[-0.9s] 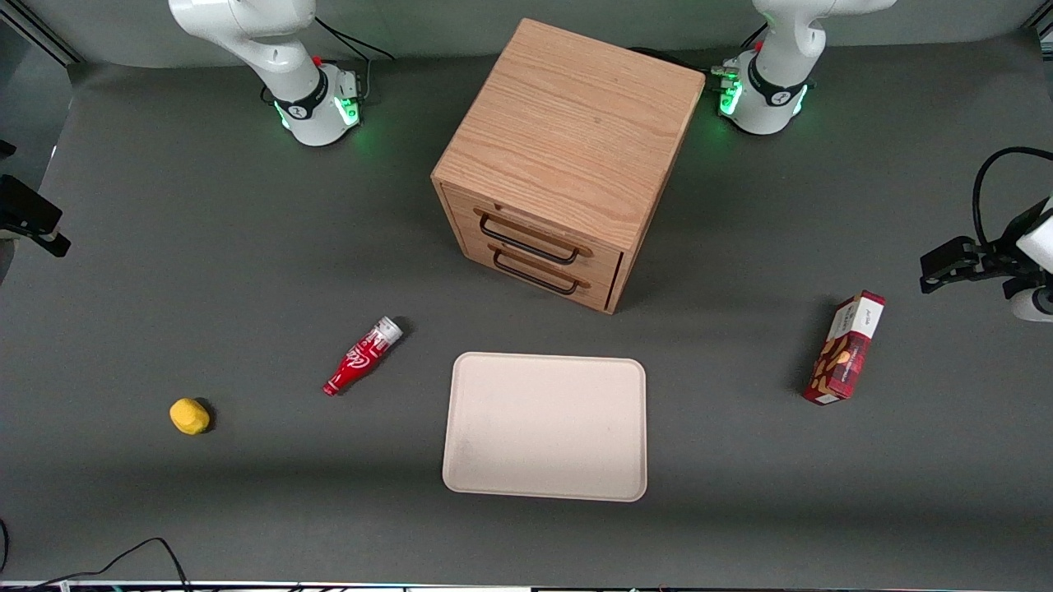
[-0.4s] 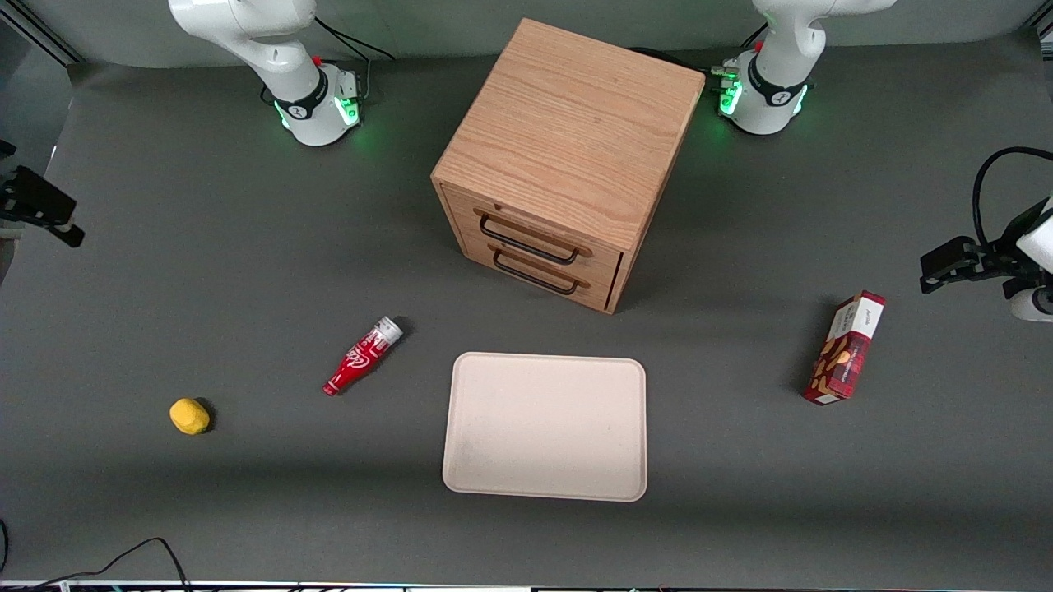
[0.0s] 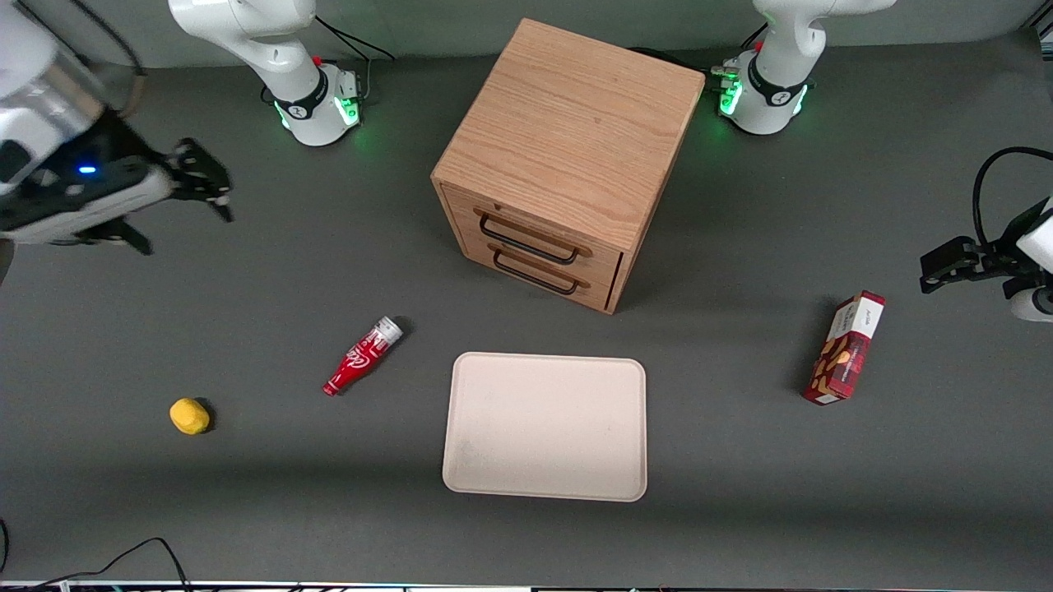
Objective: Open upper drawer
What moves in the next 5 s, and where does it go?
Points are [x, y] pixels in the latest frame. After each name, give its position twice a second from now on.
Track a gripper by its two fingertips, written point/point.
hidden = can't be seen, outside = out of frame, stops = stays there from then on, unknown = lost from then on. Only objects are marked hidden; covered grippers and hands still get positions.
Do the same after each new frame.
wooden upper drawer with black handle: [558, 183] [558, 183] [558, 183] [558, 183] [558, 183] [558, 183] [545, 210] [520, 258] [503, 291] [501, 295] [498, 299]
gripper: [154, 248]/[227, 218] [339, 265]/[384, 214] [440, 278]/[468, 223] [489, 286]/[515, 235] [500, 290]/[525, 241] [508, 291]/[530, 244] [485, 334]/[505, 285] [456, 397]/[480, 345] [426, 437]/[457, 385] [415, 416]/[462, 371] [150, 323]/[228, 303]

